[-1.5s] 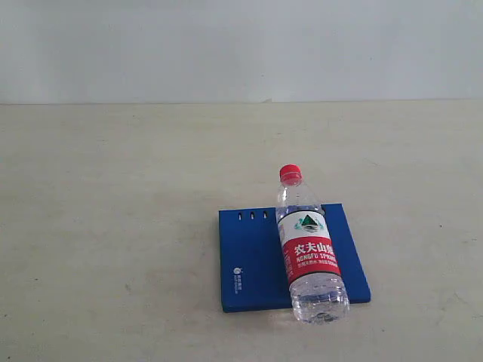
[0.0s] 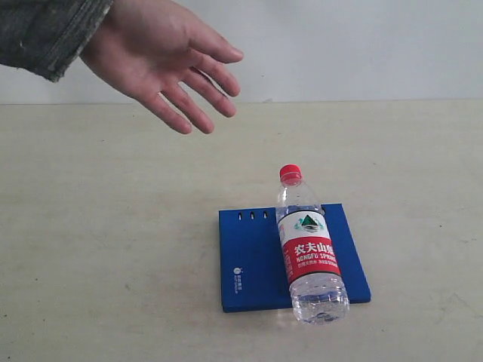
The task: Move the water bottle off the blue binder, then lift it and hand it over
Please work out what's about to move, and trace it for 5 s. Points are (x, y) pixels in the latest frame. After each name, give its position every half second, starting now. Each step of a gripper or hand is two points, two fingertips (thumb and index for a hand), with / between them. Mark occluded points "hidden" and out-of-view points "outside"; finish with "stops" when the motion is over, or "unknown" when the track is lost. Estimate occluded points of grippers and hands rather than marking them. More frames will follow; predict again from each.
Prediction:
clear water bottle with red label: (309, 246) (308, 247) (307, 248) (306, 249) (308, 255) (350, 204) (417, 139) (444, 149) (449, 148) (446, 144) (446, 143)
human hand: (240, 56)/(236, 92) (222, 38)/(220, 76) (204, 21)/(205, 60) (186, 4)/(189, 44) (183, 1)/(188, 39) (181, 4)/(186, 42) (177, 14)/(180, 49) (181, 11)/(184, 47) (180, 5)/(183, 41) (175, 3)/(180, 43) (176, 4)/(179, 46)
robot's right gripper: outside (323, 167)/(362, 162) (255, 171)/(292, 176) (261, 172)/(287, 175) (262, 193)/(285, 196) (306, 87)/(326, 82) (385, 74)/(405, 67) (383, 76)/(415, 64) (409, 20)/(447, 8) (306, 229)/(330, 216) (320, 260)/(346, 242)

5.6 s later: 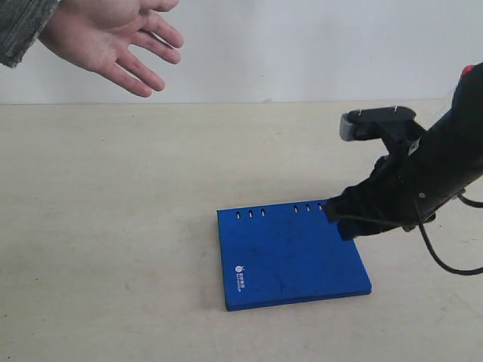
blue binder: (290, 254) (290, 254) (290, 254) (290, 254) (284, 256) (268, 261) (239, 265) (219, 271) (206, 276) (198, 280) (195, 286)
human hand: (176, 2)/(180, 43) (174, 3)/(179, 45) (174, 2)/(184, 42) (174, 0)/(187, 35) (169, 0)/(181, 34) (168, 0)/(180, 32) (167, 0)/(179, 33) (165, 0)/(176, 30) (163, 0)/(174, 28) (162, 0)/(173, 27) (160, 0)/(171, 24)
robot's left gripper: outside outside (100, 246)/(119, 243) (183, 242)/(206, 242) (197, 254)/(224, 246) (200, 260)/(226, 252) (222, 252)/(239, 245) (226, 250)/(241, 244) (222, 251)/(239, 246) (199, 233)/(222, 226) (145, 219)/(170, 205)
robot's right gripper: (340, 234)/(375, 226) (348, 263)/(382, 255) (329, 227)/(354, 220) (333, 216)/(357, 215) (330, 230)/(355, 234) (321, 244)/(343, 248) (292, 225)/(303, 232) (270, 241)/(283, 245) (258, 239)/(271, 250) (263, 251)/(272, 260) (267, 255)/(267, 255)

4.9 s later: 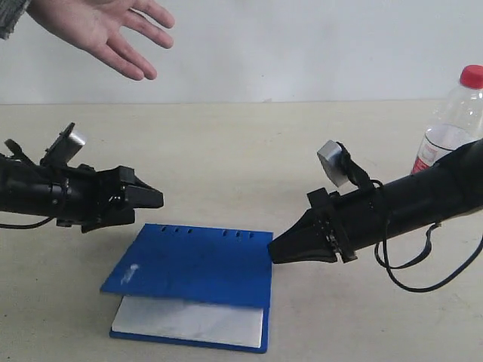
blue binder: (195, 286) (197, 289) (220, 287) (226, 278) (213, 264) (201, 258) (199, 259) (197, 260) (196, 265) (239, 255) (285, 227)
human hand: (160, 0)/(171, 23) (160, 0)/(171, 26) (160, 0)/(172, 25) (159, 0)/(171, 23) (161, 0)/(172, 20) (165, 0)/(175, 21) (169, 0)/(179, 24) (173, 0)/(180, 29) (177, 0)/(177, 36) (183, 6)/(181, 39) (198, 23)/(205, 34)
robot's left gripper: (138, 212)/(165, 197) (128, 243)/(156, 233) (172, 237)/(186, 218) (211, 239)/(221, 226) (193, 216)/(195, 214) (170, 226)/(170, 227) (171, 228)/(172, 228) (175, 227)/(176, 228) (174, 232)/(175, 234) (162, 222)/(176, 231) (98, 133)/(102, 134)
robot's right gripper: (267, 256)/(267, 256) (274, 275)/(282, 280) (276, 254)/(298, 265) (279, 249)/(299, 257) (282, 262)/(295, 264) (325, 278)/(339, 262) (285, 230)/(296, 199) (240, 242)/(255, 203) (226, 275)/(232, 258) (273, 265)/(276, 249) (315, 236)/(317, 219)

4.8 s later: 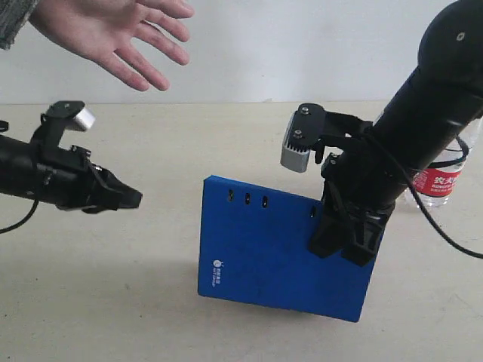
blue binder: (287, 250) (283, 192) (279, 134) (267, 112) (254, 99) (202, 121) (167, 126) (142, 105) (143, 69) (150, 64) (167, 76)
human hand: (191, 12)/(186, 38) (209, 40)/(233, 29) (228, 68)/(280, 21) (244, 72)/(294, 19) (260, 69)/(300, 18) (235, 65)/(230, 21) (199, 53)/(171, 37) (178, 46)/(136, 47) outside outside (170, 12)/(128, 23)
robot's left gripper: (134, 194)/(141, 197) (13, 76)/(19, 78) outside outside outside outside outside stops
robot's right gripper: (311, 250)/(313, 234) (316, 232)/(318, 215) (313, 196)/(321, 179) (300, 124)/(312, 110) (307, 103)/(319, 86) (291, 124)/(326, 90) (298, 140)/(332, 107) (372, 127)/(409, 82) outside outside outside

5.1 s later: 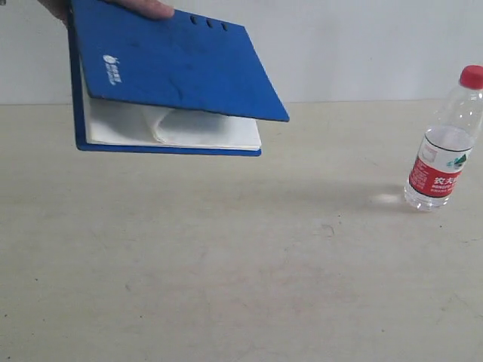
blue binder: (171, 79) (216, 121) (245, 115) (241, 101) (232, 92) (217, 93) (199, 96) (181, 98) (171, 96) (171, 89) (174, 80)
human hand: (170, 12)/(128, 23) (223, 54)/(177, 60) (252, 45)/(204, 51) (251, 21)/(201, 29) (245, 7)/(195, 15) (228, 7)/(178, 16) (207, 9)/(156, 18) (185, 10)/(134, 20) (170, 9)/(120, 19) (166, 4)/(117, 13) (166, 0)/(118, 7)

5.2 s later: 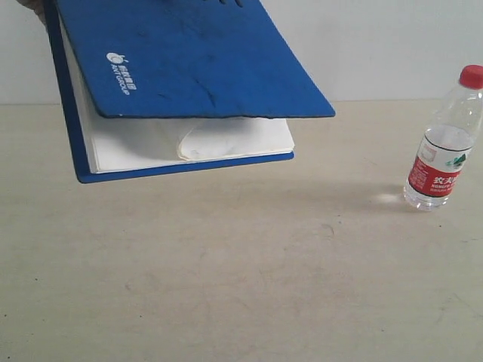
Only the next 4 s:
blue binder: (180, 77) (189, 86) (201, 104) (218, 124) (223, 126) (228, 126) (226, 120) (220, 112) (221, 112)
human hand: (172, 0)/(125, 3) (186, 3)/(138, 14) (206, 19)/(157, 31) (226, 41)/(175, 51) (231, 43)/(180, 53) (234, 40)/(183, 51) (230, 33)/(179, 44) (223, 25)/(173, 38) (224, 25)/(174, 38)

